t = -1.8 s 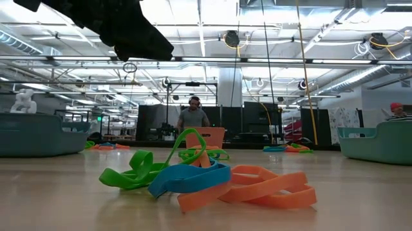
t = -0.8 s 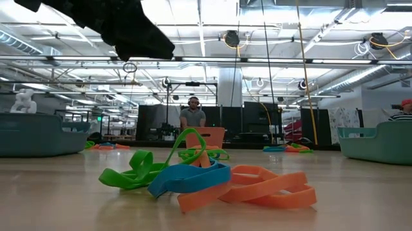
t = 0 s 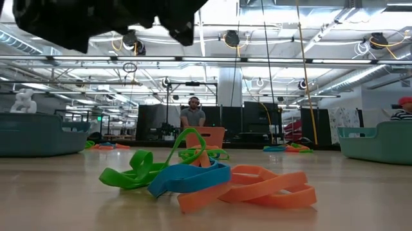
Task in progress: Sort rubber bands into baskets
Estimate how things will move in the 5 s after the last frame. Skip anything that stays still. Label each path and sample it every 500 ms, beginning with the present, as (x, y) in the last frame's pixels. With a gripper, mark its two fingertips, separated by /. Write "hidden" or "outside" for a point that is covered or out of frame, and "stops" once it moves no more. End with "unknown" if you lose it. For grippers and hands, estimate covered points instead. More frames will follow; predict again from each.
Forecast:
blue rubber band: hidden hidden (230, 5) (217, 23) (151, 59) (81, 91) (46, 106) (35, 110) hidden hidden hidden
robot's left gripper: outside outside outside (235, 17)/(235, 17) (149, 75)/(149, 75) (62, 105)/(62, 105) (33, 111)/(33, 111) (23, 109)/(24, 110) (22, 108)/(20, 108) (55, 32)/(40, 9) outside
robot's right gripper: outside outside outside outside/(258, 2) (257, 42)/(255, 46) (261, 50)/(259, 52) (261, 50)/(260, 53) (261, 50)/(260, 53) (263, 51)/(261, 53) (260, 48)/(258, 51) (260, 47)/(258, 51)

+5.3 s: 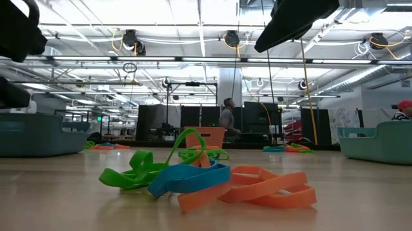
robot's left gripper: outside outside outside (76, 42)/(76, 42) (70, 76)/(70, 76) (49, 102)/(49, 102) (45, 105)/(44, 105) (50, 96)/(48, 93) (121, 24)/(113, 10) (172, 23)/(150, 4) (164, 158)/(138, 164)

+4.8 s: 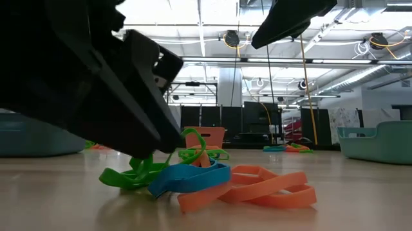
blue rubber band: (182, 176) (182, 176) (183, 176) (186, 177) (185, 135) (177, 63) (148, 58) (85, 85) (50, 107) (59, 117) (66, 121)
blue rubber band: (194, 179) (194, 179) (194, 179) (200, 179) (198, 175) (189, 176) (175, 188) stops
green rubber band: (151, 163) (157, 163) (157, 164) (159, 166) (143, 163) (133, 166) (152, 173) stops
orange rubber band: (205, 184) (205, 184) (205, 184) (210, 184) (207, 181) (198, 178) (194, 183) stops
robot's left gripper: (170, 143)/(144, 145) (164, 169)/(142, 177) (165, 172)/(144, 180) (171, 196)/(149, 207) (176, 125)/(174, 125) (193, 21)/(193, 21) (146, 42)/(146, 42) (78, 74)/(78, 74) (52, 103)/(52, 103) (70, 110)/(70, 110) (67, 113)/(67, 113)

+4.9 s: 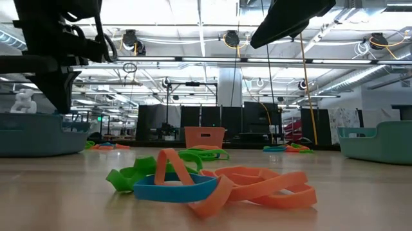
blue rubber band: (107, 145) (107, 145) (107, 145) (107, 145) (107, 145) (107, 145) (107, 145) (107, 145) (107, 145) (107, 144) (102, 127)
robot's left gripper: (67, 113)/(67, 113) (68, 113)/(68, 113) (67, 113)/(64, 115) (97, 94)/(94, 96) (123, 98)/(124, 99) (115, 122)/(117, 122) (106, 137)/(109, 138) (108, 140)/(111, 141) (104, 146)/(107, 148) (106, 148)/(106, 148) (106, 127)/(106, 127)
robot's right gripper: (255, 43)/(254, 46) (255, 43)/(254, 46) (255, 43)/(254, 46) (255, 43)/(254, 47) (260, 51)/(258, 53) (270, 61)/(267, 61) (266, 58)/(264, 59) stops

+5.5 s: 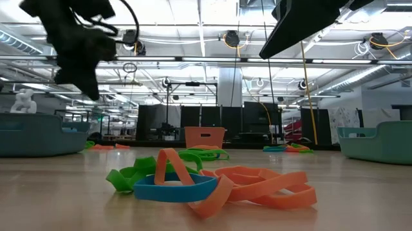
blue rubber band: (92, 96) (58, 100) hidden hidden hidden hidden hidden hidden hidden hidden hidden
robot's left gripper: (95, 99)/(96, 98) (52, 103)/(52, 103) (59, 113)/(59, 113) (51, 127)/(51, 127) (39, 129)/(39, 129) (51, 122)/(51, 122) (54, 122)/(55, 122) (94, 96)/(97, 94) (167, 46)/(167, 38) (168, 22)/(165, 11) (168, 23)/(165, 11)
robot's right gripper: (265, 56)/(262, 57) (260, 51)/(259, 53) (261, 52)/(259, 54) (261, 52)/(259, 54) (261, 52)/(259, 54) (261, 52)/(259, 54) (261, 52)/(259, 54) (257, 53)/(256, 54) (271, 107)/(272, 106) (260, 131)/(263, 131) (265, 150)/(268, 149)

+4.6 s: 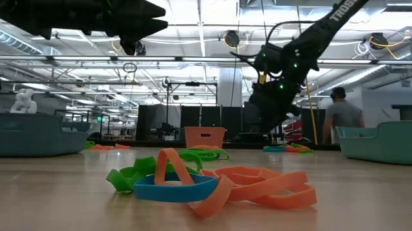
blue rubber band: (274, 149) (274, 149) (260, 127) (246, 105) (237, 58) (234, 5) (232, 3) (232, 5) (232, 7) (231, 7) (229, 12)
robot's left gripper: (168, 23)/(165, 12) (168, 23)/(165, 11) (168, 23)/(165, 12) (166, 37)/(164, 28) (170, 33)/(163, 25) (188, 11)/(179, 0) (225, 11)/(217, 0) (228, 8)/outside (229, 6)/outside (226, 1)/outside (226, 3)/(226, 3)
robot's right gripper: (261, 133)/(264, 133) (264, 153)/(267, 152) (267, 153)/(267, 153) (249, 116)/(249, 116) (221, 34)/(221, 34) outside outside outside outside outside outside

